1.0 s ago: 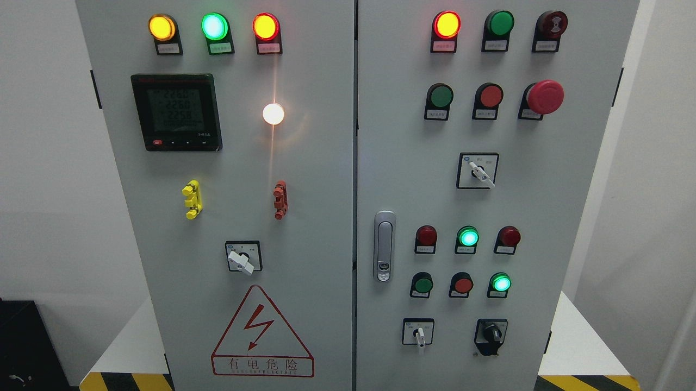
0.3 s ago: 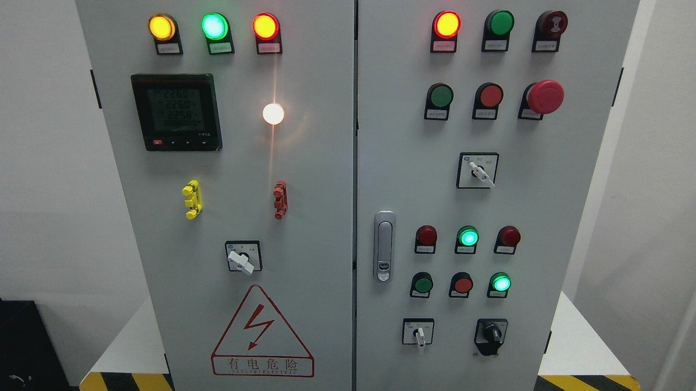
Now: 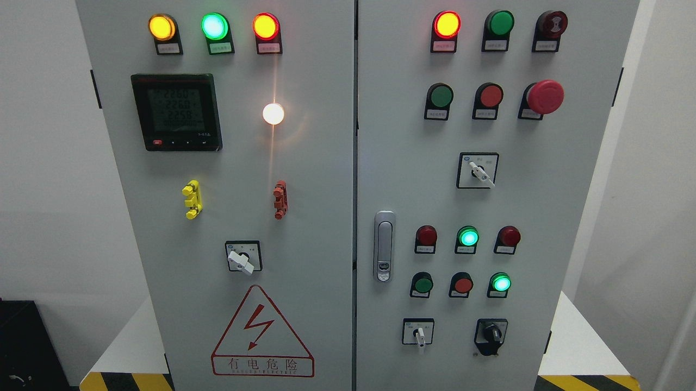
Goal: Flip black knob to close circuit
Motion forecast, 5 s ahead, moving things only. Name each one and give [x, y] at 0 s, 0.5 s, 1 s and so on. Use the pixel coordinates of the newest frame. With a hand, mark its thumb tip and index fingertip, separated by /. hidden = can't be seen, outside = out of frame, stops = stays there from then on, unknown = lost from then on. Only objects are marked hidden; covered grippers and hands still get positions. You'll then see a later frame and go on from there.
right robot hand: outside outside outside outside outside outside outside [470, 387]/[512, 381] [468, 370]/[511, 364] [466, 362]/[508, 358] [469, 355]/[511, 351]

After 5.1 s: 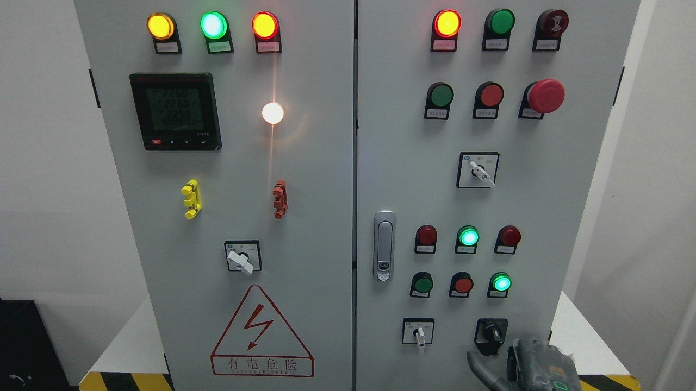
right robot hand: [470, 353]/[512, 350] [477, 351]/[520, 348] [484, 349]/[526, 347] [489, 350]/[532, 348] [495, 352]/[537, 347] [499, 351]/[543, 346] [499, 349]/[542, 344] [489, 349]/[531, 345] [477, 349]/[518, 346] [481, 365]/[514, 373] outside

